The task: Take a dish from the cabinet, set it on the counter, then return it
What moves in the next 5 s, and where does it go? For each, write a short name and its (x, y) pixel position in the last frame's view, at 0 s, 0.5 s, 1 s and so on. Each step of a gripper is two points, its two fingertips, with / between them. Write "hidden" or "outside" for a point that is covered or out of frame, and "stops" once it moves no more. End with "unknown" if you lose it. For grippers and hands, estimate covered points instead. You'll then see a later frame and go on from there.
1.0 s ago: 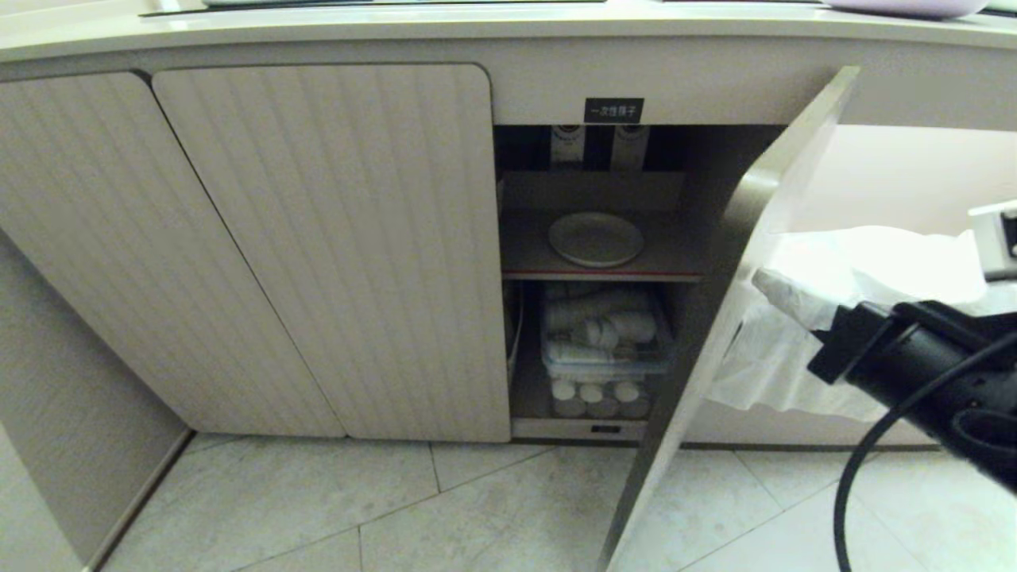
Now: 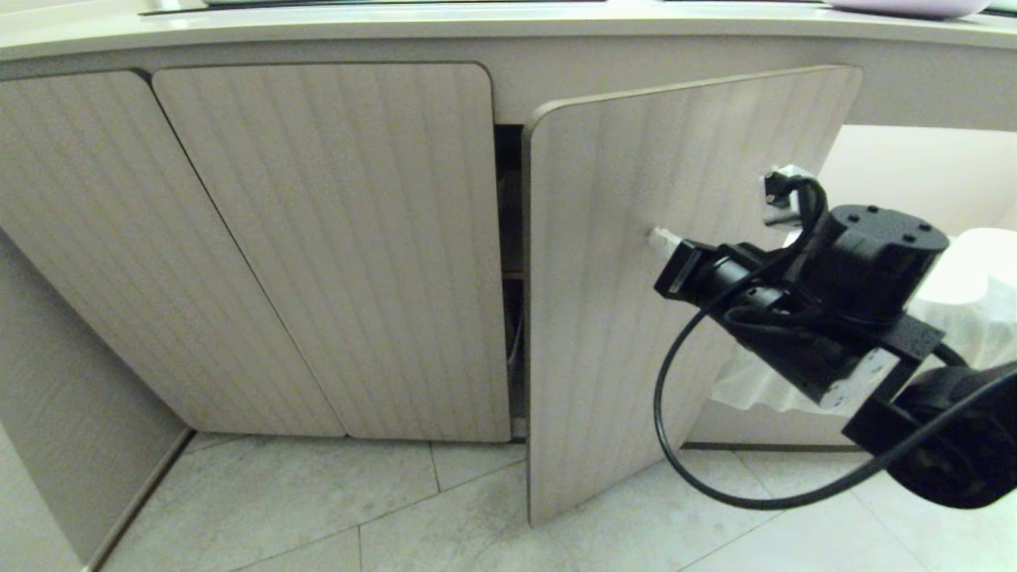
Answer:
ribbed beige cabinet door: (661, 261) (653, 251) (650, 245) (649, 241) stops
robot's right gripper: (653, 227)/(656, 228) (657, 214)/(660, 215) (696, 194)/(699, 195) (720, 191)/(723, 192) (821, 204)/(824, 205) (991, 319)/(994, 319) outside outside stops

